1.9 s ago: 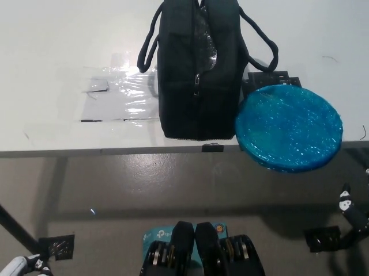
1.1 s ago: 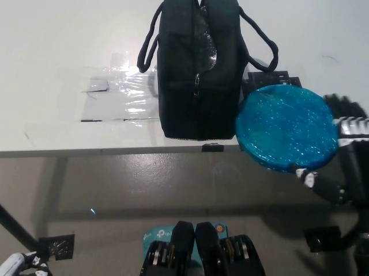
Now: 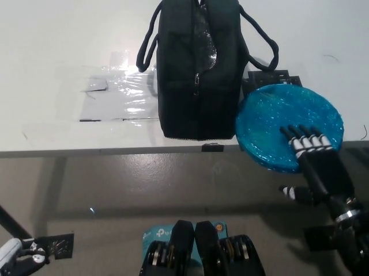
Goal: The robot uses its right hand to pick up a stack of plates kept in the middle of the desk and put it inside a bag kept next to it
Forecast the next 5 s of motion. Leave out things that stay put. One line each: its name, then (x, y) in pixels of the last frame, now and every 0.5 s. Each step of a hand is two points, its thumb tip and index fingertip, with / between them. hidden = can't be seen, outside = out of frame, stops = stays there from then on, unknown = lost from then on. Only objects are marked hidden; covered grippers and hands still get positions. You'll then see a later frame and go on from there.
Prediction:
blue wrapped plate stack: (289, 128) (290, 129) (294, 131) (296, 132) (296, 131) (295, 131) (295, 131) (295, 131) (295, 131) (296, 128) (288, 123)
right robot hand: (280, 188)/(282, 129) (272, 177)/(273, 153) (278, 161)/(289, 161) (282, 153)/(298, 166) (285, 157)/(294, 146) (286, 166)/(284, 113) (283, 175)/(282, 115) (294, 197)/(292, 134) (298, 201)/(294, 140) (291, 174)/(287, 135) (279, 156)/(278, 128)
left robot hand: (48, 260)/(46, 251) (48, 256)/(44, 246) (48, 261)/(45, 251) (48, 264)/(46, 254) (48, 267)/(45, 257) (48, 272)/(44, 262) (48, 275)/(44, 268) stops

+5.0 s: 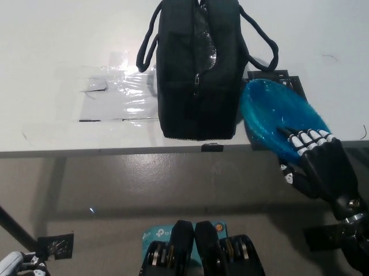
blue wrapped plate stack: (288, 123) (281, 116) (308, 99) (337, 75) hidden hidden (212, 1) (221, 1) (225, 3) (220, 13) (217, 14)
right robot hand: (279, 156)/(278, 128) (277, 147)/(290, 122) (303, 122)/(329, 99) (337, 89)/(367, 72) outside outside (231, 0)/(271, 0) (228, 0)/(265, 0) (224, 0)/(256, 0) (219, 7)/(248, 0) (211, 10)/(236, 0)

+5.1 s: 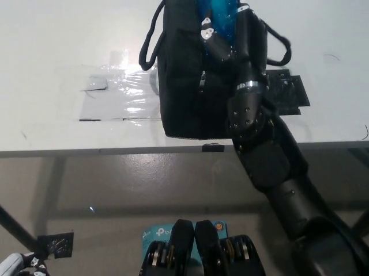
blue wrapped plate stack: (216, 14) (208, 13) (206, 23) (203, 34) stops
right robot hand: (209, 10)/(234, 0) (193, 6)/(218, 0) (188, 49)/(217, 0) (184, 43)/(219, 0) (243, 52)/(278, 29) (316, 135)/(326, 98) (317, 189)/(323, 159) (317, 203)/(318, 185) (321, 197)/(320, 184) (325, 197)/(323, 185) (325, 199)/(323, 186)

